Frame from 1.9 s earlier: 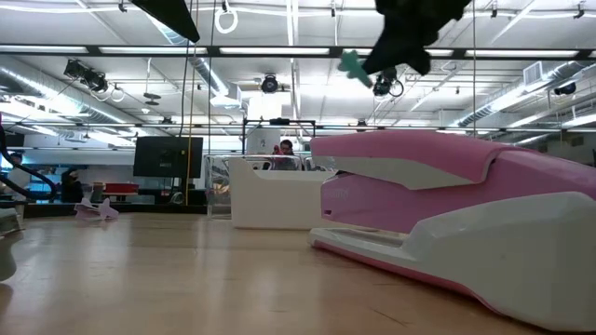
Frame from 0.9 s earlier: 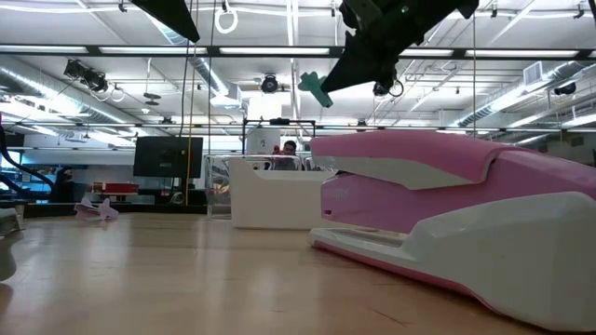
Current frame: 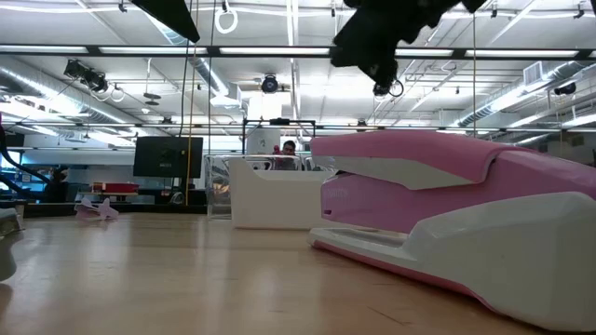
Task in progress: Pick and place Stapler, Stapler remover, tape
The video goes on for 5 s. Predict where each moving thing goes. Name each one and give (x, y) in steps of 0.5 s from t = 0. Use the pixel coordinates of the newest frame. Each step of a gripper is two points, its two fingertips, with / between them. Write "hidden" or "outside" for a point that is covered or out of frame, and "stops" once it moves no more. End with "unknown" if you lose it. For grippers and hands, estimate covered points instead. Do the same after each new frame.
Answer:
pink and white stapler: (468, 221) (468, 221) (468, 221) (468, 221) (468, 221) (468, 221) (464, 223) (462, 223) (460, 222) (458, 224) (452, 222)
robot's left gripper: (189, 37)/(197, 41) (189, 37)/(197, 41) (192, 38)/(200, 42) (192, 39)/(200, 43) (190, 43)/(198, 46) (186, 50)/(193, 52) stops
robot's right gripper: (335, 46)/(333, 63) (377, 1)/(365, 43) (382, 33)/(370, 58) (407, 74)/(397, 105) (368, 67)/(379, 100) (362, 97)/(378, 130) (367, 116)/(386, 147) (368, 106)/(376, 141) (393, 103)/(402, 133) (394, 134)/(405, 161) (372, 147)/(390, 188)

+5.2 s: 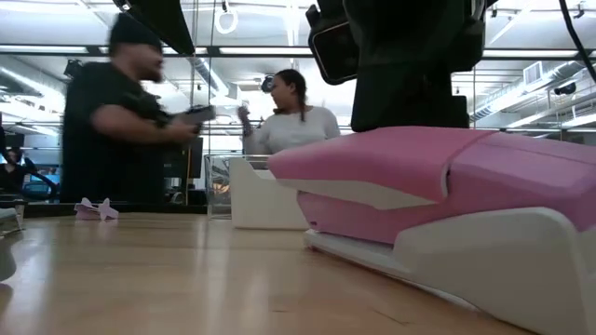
pink and white stapler: (450, 221) (450, 221) (445, 221) (429, 249) (439, 253) (454, 253) (456, 253) (458, 252) (462, 240) (435, 176) (358, 45)
robot's left gripper: (184, 53)/(191, 54) (184, 53)/(191, 54) (184, 54)/(190, 54) (183, 54)/(189, 55) (183, 54)/(189, 55) (183, 55)/(190, 55) (179, 66)/(184, 68) stops
robot's right gripper: (371, 150)/(386, 187) (372, 153)/(386, 191) (351, 162)/(371, 204) (369, 232)/(370, 234) (370, 140)/(371, 145) (405, 166)/(407, 172) (403, 142)/(405, 150) (396, 184)/(411, 206) (407, 237)/(415, 244) (384, 199)/(385, 200) (319, 52)/(320, 54)

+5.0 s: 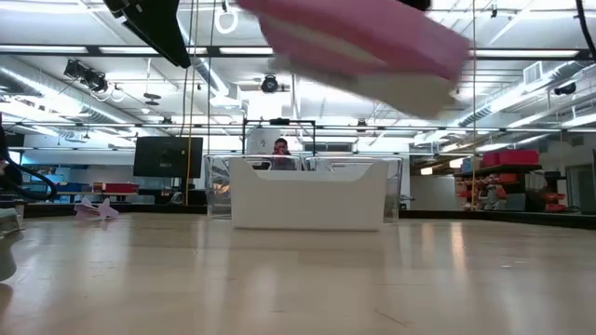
pink and white stapler: (362, 47) (300, 17) (313, 20) (326, 22) (330, 21) (326, 20) (320, 25) (307, 35) (272, 67) (256, 107) (247, 147)
robot's left gripper: (181, 65)/(187, 67) (223, 35)/(231, 31) (262, 3)/outside outside outside (290, 4)/outside (307, 2)/outside (304, 10)/outside (273, 51)/(283, 45) (256, 95)/(265, 90) (247, 138)/(256, 133)
robot's right gripper: (325, 64)/(326, 66) outside (318, 3)/(319, 4) (336, 3)/(336, 4) (326, 8)/(327, 9) outside (322, 2)/(323, 3) outside outside outside/(356, 10) outside/(339, 6)

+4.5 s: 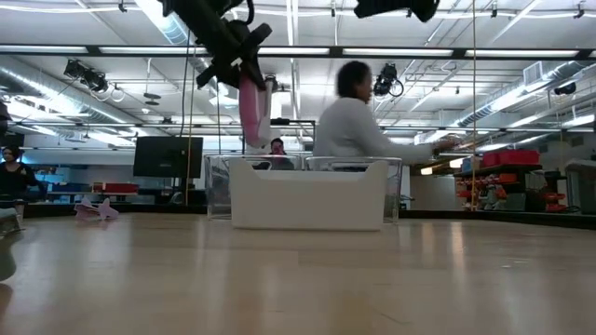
pink and white stapler: (256, 107) (247, 147) (240, 180) (242, 190) (248, 200) stops
lilac staple remover: (96, 210) (96, 210) (96, 210) (96, 210) (96, 210) (96, 210) (96, 210) (96, 210) (96, 208) (91, 208) (84, 210)
robot's left gripper: (256, 95)/(265, 90) (247, 138)/(256, 133) (243, 173)/(252, 168) (241, 176)/(259, 166) (246, 163)/(266, 148) (166, 135)/(175, 131) (78, 175)/(81, 185) (86, 195)/(93, 203) (90, 198)/(98, 207) (81, 215)/(84, 219) (97, 212)/(97, 213)
robot's right gripper: outside/(356, 10) outside/(339, 6) (338, 2)/(340, 9) (341, 14)/(342, 21) (340, 32)/(342, 37) (347, 44)/(348, 48) (352, 50)/(353, 54) (346, 43)/(347, 47) (349, 47)/(350, 51) stops

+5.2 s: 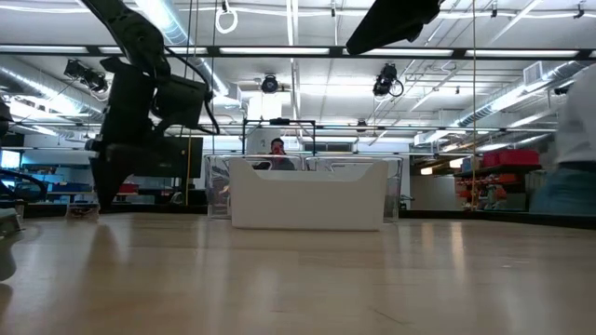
lilac staple remover: (82, 211) (82, 211) (82, 211) (82, 211) (82, 211) (80, 211) (103, 195) (151, 161) (221, 99) (281, 78) (272, 185)
robot's left gripper: (102, 207)/(103, 207) (98, 194)/(96, 198) (101, 192)/(96, 201) (94, 193)/(93, 202) (84, 197)/(85, 206) (72, 210)/(71, 217) (108, 208)/(108, 208) (142, 161)/(142, 161) (219, 91)/(219, 91) (286, 67)/(286, 66) (286, 75)/(287, 71)

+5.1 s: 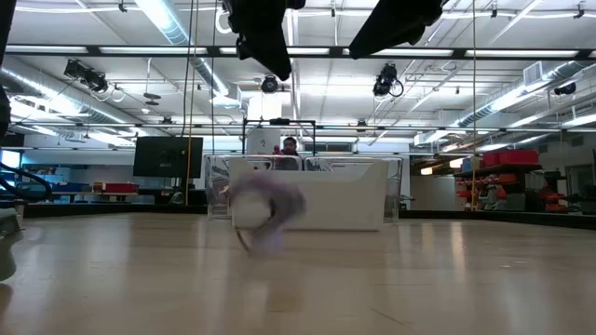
lilac staple remover: (267, 212) (17, 290) (17, 290) (17, 290) (17, 290) (27, 285) (77, 260) (150, 194) (265, 51) (282, 92) (294, 124)
clear tape dispenser: (6, 242) (6, 242) (6, 242) (6, 242) (6, 242) (6, 242) hidden hidden (3, 229) stops
robot's left gripper: (286, 77)/(288, 72) (240, 82)/(238, 74) (140, 82)/(118, 58) (16, 89)/outside (36, 227)/outside (45, 301)/outside outside (170, 169)/(159, 159) (281, 53)/(280, 50) (300, 97)/(301, 96) (297, 118)/(299, 117)
robot's right gripper: (351, 53)/(352, 57) (353, 55)/(354, 59) (353, 55)/(354, 59) (345, 45)/(347, 50) (346, 39)/(348, 46) (349, 33)/(351, 40) stops

